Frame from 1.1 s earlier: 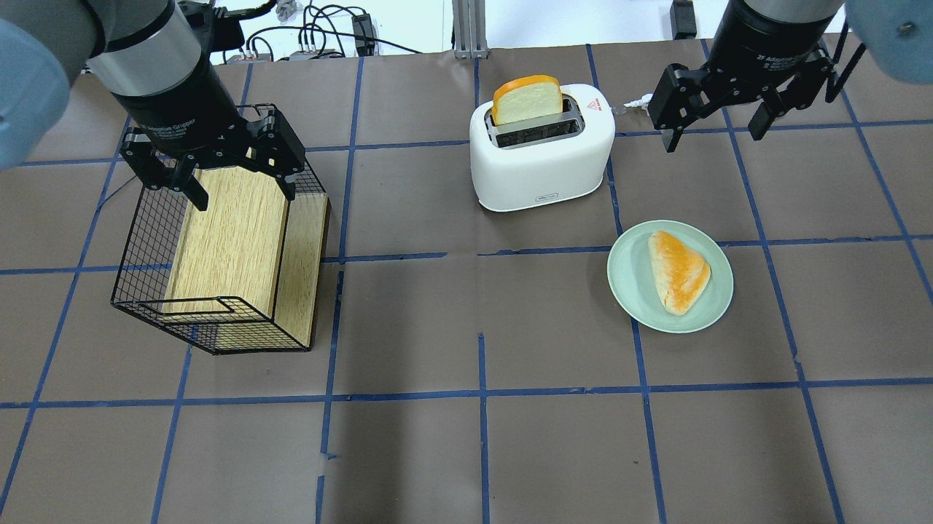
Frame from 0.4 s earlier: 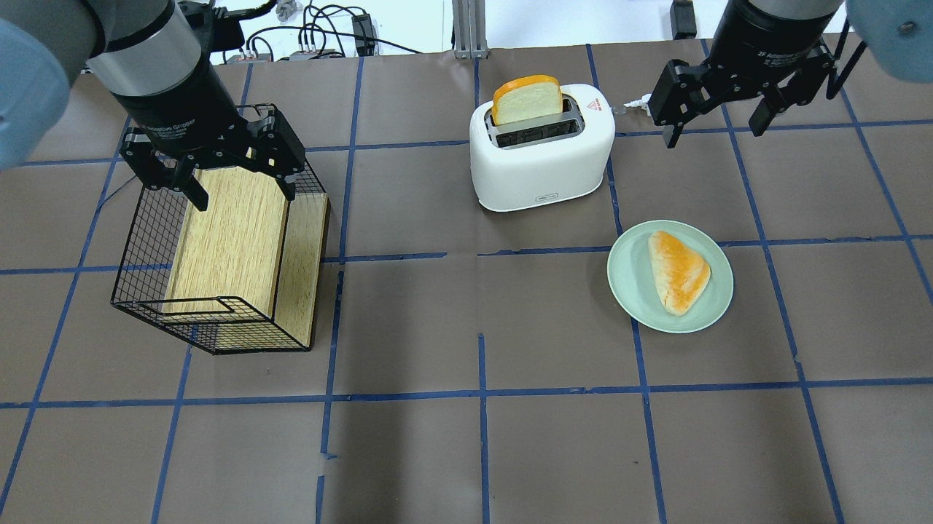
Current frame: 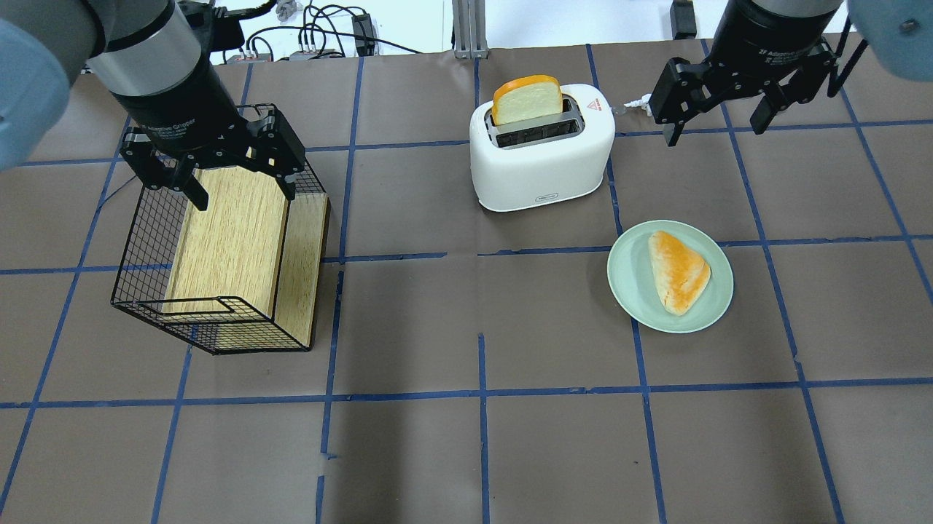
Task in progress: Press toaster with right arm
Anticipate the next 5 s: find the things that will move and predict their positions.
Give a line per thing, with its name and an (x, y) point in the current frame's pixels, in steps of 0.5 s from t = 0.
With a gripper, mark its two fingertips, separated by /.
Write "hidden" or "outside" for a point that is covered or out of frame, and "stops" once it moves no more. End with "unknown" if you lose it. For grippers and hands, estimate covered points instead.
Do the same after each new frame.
right gripper: (671, 144)/(758, 132) (678, 127)/(744, 118) (686, 89)/(704, 87) (672, 76)/(677, 76) (656, 91)/(660, 91) (644, 97)/(649, 97) (633, 102)/(638, 102) (622, 107)/(627, 107) (620, 114)/(625, 114) (620, 122)/(625, 122) (620, 130)/(625, 130)

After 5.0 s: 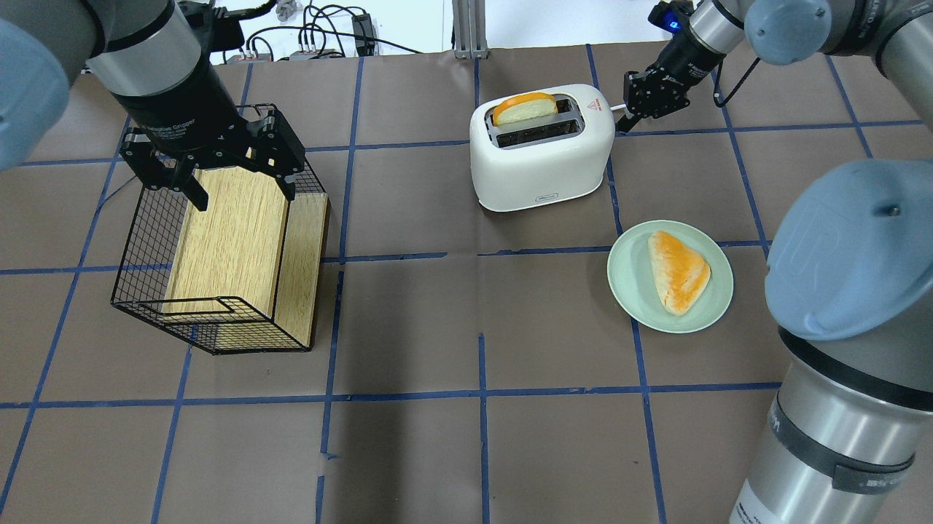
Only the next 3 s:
right gripper: (620, 130)/(625, 130) (620, 132)/(625, 132) (628, 117)/(634, 117) (641, 91)/(648, 91) (653, 108)/(687, 99) (664, 127)/(726, 107) (671, 137)/(748, 112)

